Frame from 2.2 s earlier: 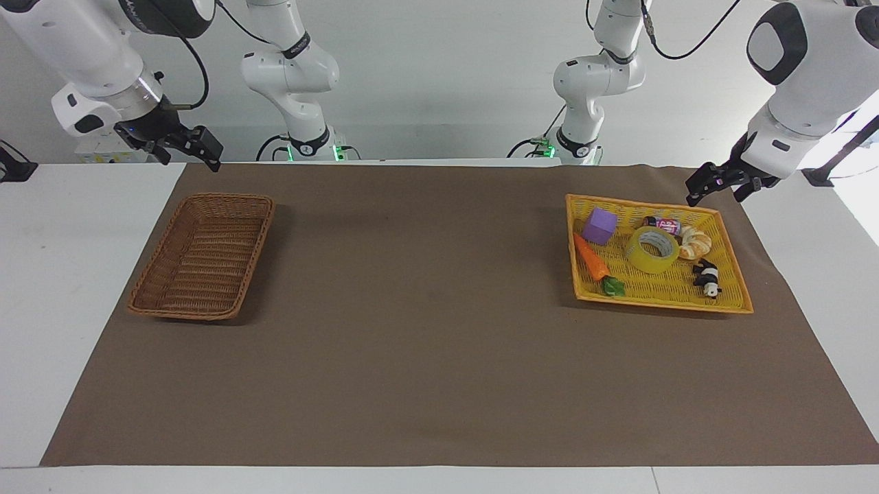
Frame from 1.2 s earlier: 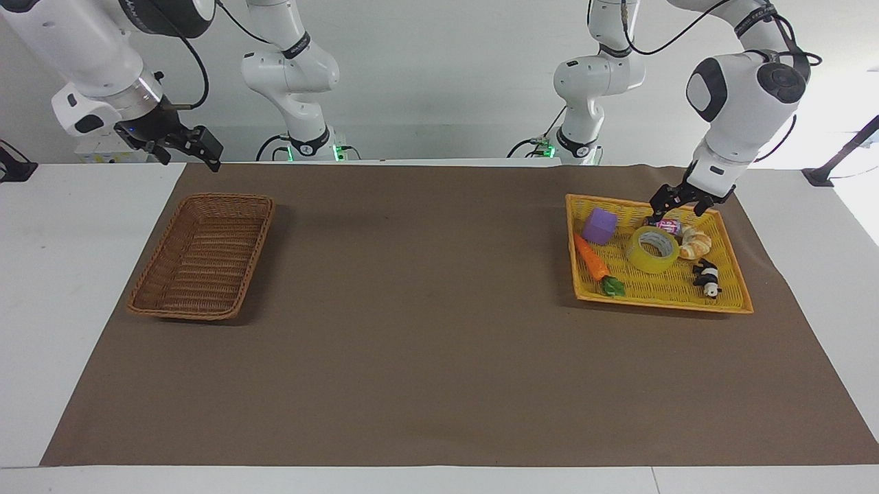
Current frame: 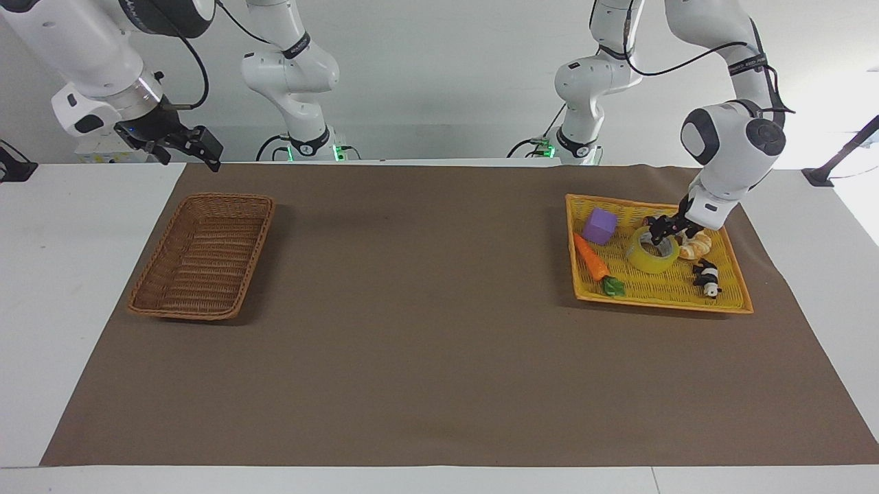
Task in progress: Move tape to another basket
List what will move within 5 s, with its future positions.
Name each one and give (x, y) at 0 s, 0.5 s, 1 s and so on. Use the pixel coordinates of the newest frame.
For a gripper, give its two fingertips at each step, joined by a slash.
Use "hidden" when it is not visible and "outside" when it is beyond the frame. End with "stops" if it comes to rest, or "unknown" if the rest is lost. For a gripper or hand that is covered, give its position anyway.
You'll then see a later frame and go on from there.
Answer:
yellow tape roll: (652, 250) (652, 250) (652, 250) (652, 250) (652, 250) (652, 250) (651, 250) (649, 247) (645, 238) (597, 225) (526, 210)
robot's left gripper: (656, 242)/(688, 235) (655, 244)/(678, 239) (655, 245)/(677, 240) (656, 245)/(678, 241) (652, 246)/(674, 242) (654, 246)/(675, 242) (651, 248)/(672, 243) (657, 248)/(665, 246) (665, 239)/(673, 238) (607, 229)/(615, 226) (534, 211)/(541, 209)

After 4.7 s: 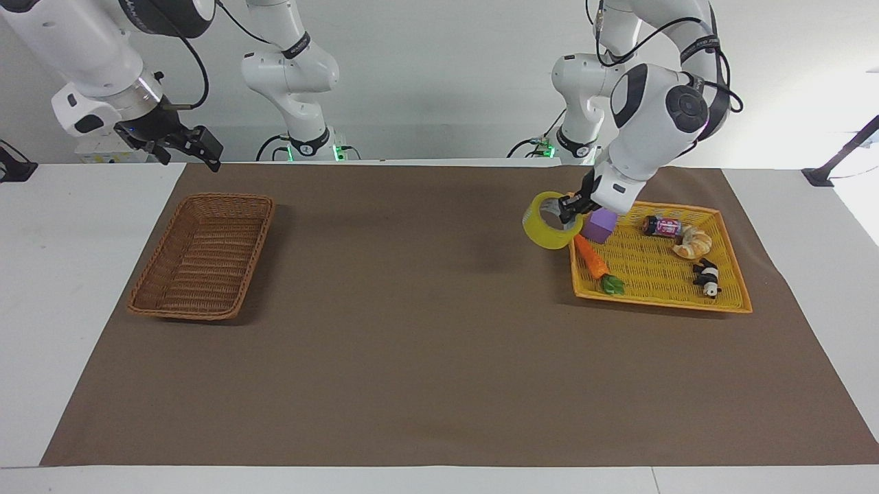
yellow tape roll: (552, 220) (508, 203) (501, 200) (491, 198) (488, 198) (488, 198) (486, 199) (486, 199) (486, 200) (483, 199) (473, 203)
robot's left gripper: (563, 220)/(571, 218) (518, 204)/(525, 202) (512, 202)/(519, 200) (502, 198)/(509, 197) (498, 199)/(506, 198) (497, 200)/(505, 198) (497, 200)/(505, 199) (497, 201)/(505, 199) (498, 201)/(505, 200) (493, 201)/(501, 199) (490, 199)/(511, 195)
robot's right gripper: (169, 161)/(215, 167) (170, 161)/(217, 167) (228, 176)/(267, 162) (336, 208)/(360, 181) (437, 225)/(463, 201) (462, 217)/(489, 195) (465, 209)/(491, 188) (463, 207)/(487, 188) (462, 207)/(484, 189) (463, 201)/(479, 188) (457, 205)/(472, 192)

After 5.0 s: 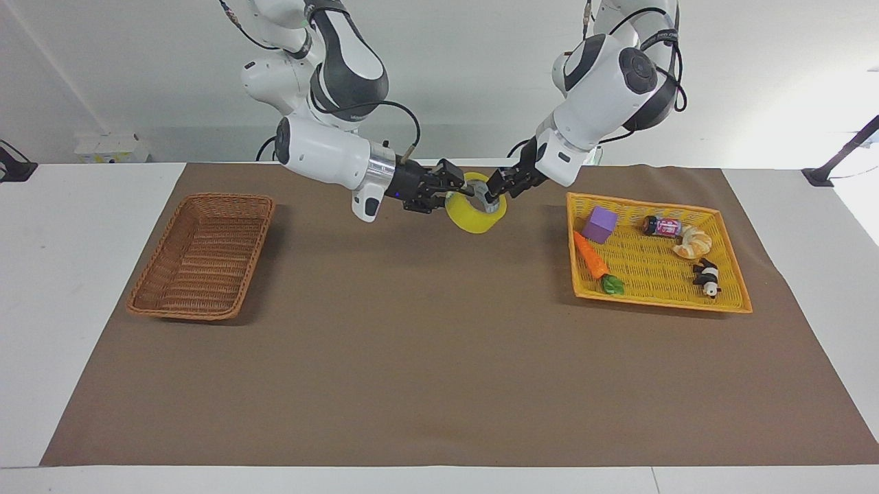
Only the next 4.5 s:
yellow tape roll: (475, 203) (403, 216) (289, 223) (227, 230) (216, 238) (215, 243) (211, 249) stops
robot's left gripper: (490, 200)/(510, 196) (547, 187)/(579, 177) (641, 199)/(679, 193) (676, 198)/(714, 195) (671, 198)/(710, 195) (664, 197)/(707, 194) (666, 195)/(709, 191) (678, 195)/(720, 189) stops
robot's right gripper: (457, 204)/(472, 192) (412, 214)/(426, 201) (265, 230)/(274, 219) (199, 223)/(206, 212) (202, 243)/(211, 232) (201, 244)/(212, 231) (168, 245)/(197, 223) (160, 220)/(202, 206) (148, 180)/(198, 176) (155, 183)/(206, 182)

